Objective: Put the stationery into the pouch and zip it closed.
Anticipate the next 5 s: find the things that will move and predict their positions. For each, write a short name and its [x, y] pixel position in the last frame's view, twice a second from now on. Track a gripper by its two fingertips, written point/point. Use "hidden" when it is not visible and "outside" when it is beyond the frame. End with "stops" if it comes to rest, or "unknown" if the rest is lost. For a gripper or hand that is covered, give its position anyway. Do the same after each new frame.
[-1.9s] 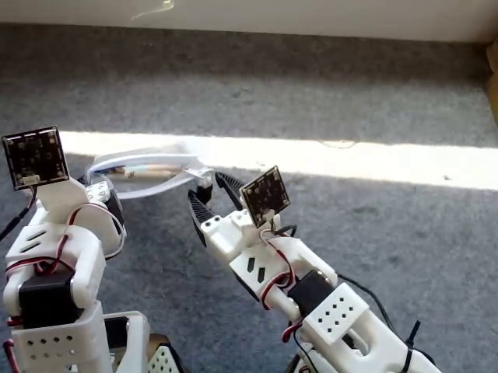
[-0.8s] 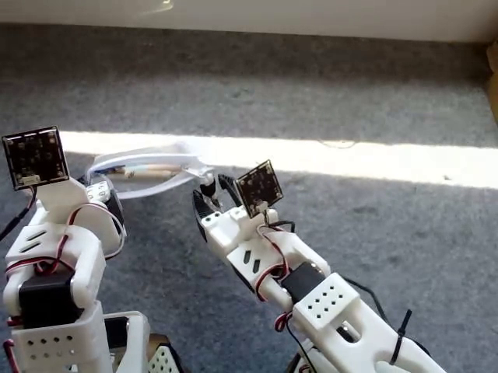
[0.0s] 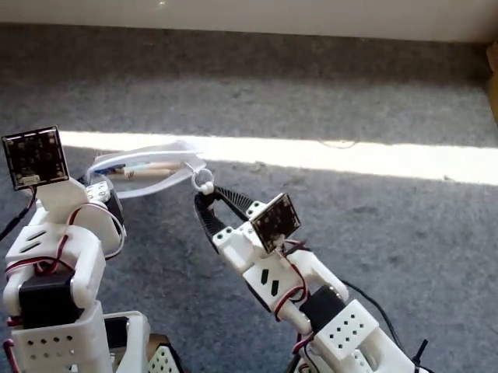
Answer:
translucent zipper pouch: [146, 169] [153, 170] [171, 159] [200, 159] [251, 171] [252, 166] [255, 160] [263, 152] [271, 155] [272, 167] [267, 176]
green and white glue stick: hidden hidden hidden hidden [207, 155] [209, 154] [212, 154] [220, 157] [225, 162] [226, 174] [220, 174]
beige pen: [142, 173] [152, 176] [182, 170] [202, 176] [218, 165] [222, 165] [226, 163] [235, 160] [239, 163] [240, 175] [235, 180]
blue marker: [124, 168] hidden [172, 155] [201, 165] hidden hidden [237, 162] [246, 158] [251, 161] [252, 173] [247, 176]
wooden pencil: [156, 166] [162, 169] hidden hidden [240, 157] [244, 158] [250, 158] [260, 151] [267, 152] [266, 161] [260, 168]
left gripper: [87, 176]/[93, 174] [91, 169]/[129, 166] [140, 143]/[177, 150] [180, 144]/[216, 157] [208, 158]/[242, 173] [192, 165]/[228, 179] [180, 172]/[216, 185] [183, 180]/[218, 197] [201, 191]/[235, 213] [217, 197]/[251, 220] [223, 197]/[251, 226]
right gripper: [197, 194]/[211, 186] [202, 218]/[215, 208] [200, 227]/[216, 217] [203, 228]/[218, 218] [214, 224]/[229, 213] [219, 216]/[235, 206] [226, 206]/[243, 198] [245, 195]/[261, 188] [255, 194]/[272, 188] [255, 210]/[273, 202] [244, 222]/[261, 213]

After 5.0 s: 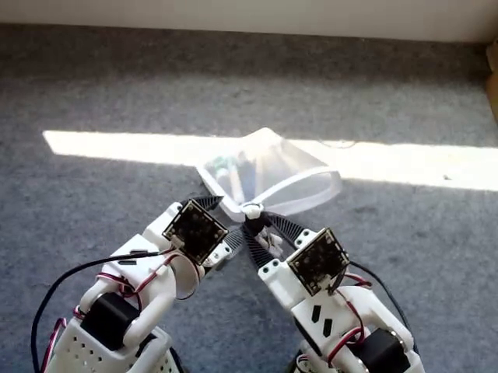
translucent zipper pouch: [267, 176] [268, 181] [267, 164] [267, 163] [263, 166] [260, 164] [258, 163] [255, 161] [251, 156] stops
wooden pencil: [260, 168] [260, 172] [259, 156] [259, 155] [255, 159] [254, 159] [251, 158] [249, 158] hidden hidden hidden
left gripper: [223, 197]/[251, 226] [236, 201]/[251, 235] [245, 197]/[251, 214] [250, 193]/[257, 204] [245, 196]/[252, 207] [240, 194]/[248, 204] [236, 194]/[244, 204] [229, 192]/[238, 202] [221, 187]/[231, 196] [218, 185]/[228, 194] [218, 185]/[228, 194]
right gripper: [244, 222]/[261, 213] [246, 225]/[263, 214] [247, 225]/[264, 215] [269, 200]/[286, 193] [286, 185]/[303, 178] [319, 162]/[328, 162] [333, 153]/[341, 153] [329, 159]/[344, 157] [289, 189]/[320, 177] [241, 212]/[281, 190] [238, 210]/[270, 191]

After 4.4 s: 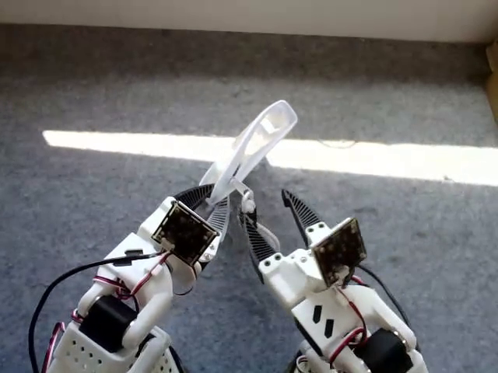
translucent zipper pouch: [249, 153] [249, 153] [249, 153] [249, 153] [251, 154] [252, 156] [253, 158] [252, 156] [247, 163] [243, 169] [244, 172]
left gripper: [218, 185]/[228, 194] [218, 185]/[228, 194] [218, 185]/[228, 194] [218, 185]/[228, 194] [221, 186]/[231, 195] [224, 186]/[233, 196] [226, 186]/[234, 196] [223, 185]/[232, 194] [217, 188]/[225, 196] [212, 191]/[219, 198] [195, 183]/[203, 190]
right gripper: [242, 213]/[283, 190] [239, 210]/[272, 190] [235, 208]/[261, 191] [232, 205]/[251, 192] [263, 176]/[275, 169] [275, 164]/[286, 158] [286, 156]/[298, 152] [286, 156]/[297, 152] [298, 150]/[309, 147] [310, 145]/[321, 142] [331, 141]/[340, 140]

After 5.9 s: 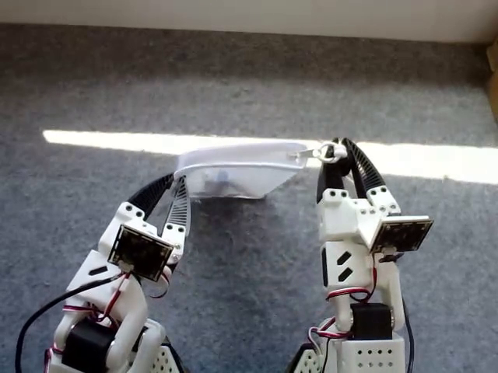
translucent zipper pouch: [237, 169] [257, 196] [269, 211] [270, 215] [273, 226] [273, 230] [267, 226] [245, 197] [224, 167] [233, 182] [265, 229]
green and white glue stick: hidden hidden [231, 241] [230, 242] [227, 244] [223, 238] [216, 228] [209, 224] hidden hidden [214, 228]
beige pen: hidden hidden [249, 234] [248, 237] [247, 242] [244, 239] [237, 232] [227, 225] hidden hidden [234, 232]
blue marker: [221, 183] [244, 208] [258, 222] [256, 224] [254, 231] [251, 230] [245, 225] [237, 221] hidden hidden [242, 227]
wooden pencil: hidden hidden [260, 203] [261, 206] [264, 213] [261, 212] [254, 205] [247, 200] hidden hidden [253, 209]
small white eraser: hidden hidden [238, 209] [240, 210] [243, 214] [239, 209] [231, 201] [226, 198] hidden hidden [231, 204]
left gripper: [175, 173]/[183, 176] [159, 167]/[181, 170] [149, 163]/[181, 166] [148, 165]/[180, 167] [141, 165]/[174, 167] [117, 169]/[151, 169] [85, 179]/[118, 175] [70, 189]/[101, 181] [63, 198]/[92, 186] [50, 204]/[79, 189] [54, 206]/[82, 192]
right gripper: [335, 139]/[345, 138] [344, 140]/[376, 141] [347, 143]/[395, 143] [342, 164]/[391, 160] [335, 204]/[379, 194] [324, 223]/[363, 209] [308, 226]/[345, 210] [270, 203]/[310, 184] [234, 183]/[272, 166] [255, 205]/[295, 191] [331, 231]/[373, 220]

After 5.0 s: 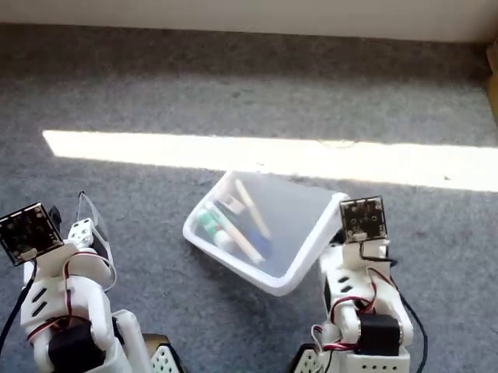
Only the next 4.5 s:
translucent zipper pouch: [265, 229] [270, 235] [276, 242] [276, 243] [276, 243] [276, 243] [274, 244] [273, 245] stops
green and white glue stick: [214, 228] [220, 234] [230, 237] [230, 237] [230, 237] [230, 237] [228, 236] [226, 235] [223, 234] [221, 233]
beige pen: [234, 232] [240, 237] [255, 243] [255, 243] [255, 244] [255, 244] [253, 244] [251, 243] stops
blue marker: [242, 227] [247, 231] [260, 236] [260, 236] [260, 237] [260, 237] [258, 237] [256, 237] stops
wooden pencil: [253, 209] [257, 212] [271, 222] [271, 222] [271, 223] [271, 223] [268, 222] [265, 221] [263, 219] [260, 218]
small white eraser: [231, 204] [234, 205] [247, 211] [247, 211] [247, 211] [247, 211] [246, 210] [244, 209] stops
left gripper: [54, 206]/[82, 192] [66, 201]/[95, 189] [71, 200]/[99, 188] [79, 208]/[100, 199] [87, 216]/[101, 210] [95, 223]/[102, 221] [104, 230]/[112, 228] [113, 237]/[121, 236] [118, 241]/[127, 240] [118, 241]/[127, 240]
right gripper: [331, 231]/[373, 220] [356, 231]/[405, 225] [390, 196]/[445, 200] [371, 206]/[412, 210] [352, 216]/[378, 219] [334, 226]/[345, 228] [347, 236]/[358, 237] [361, 246]/[371, 246] [368, 253]/[378, 251] [367, 253]/[377, 251]

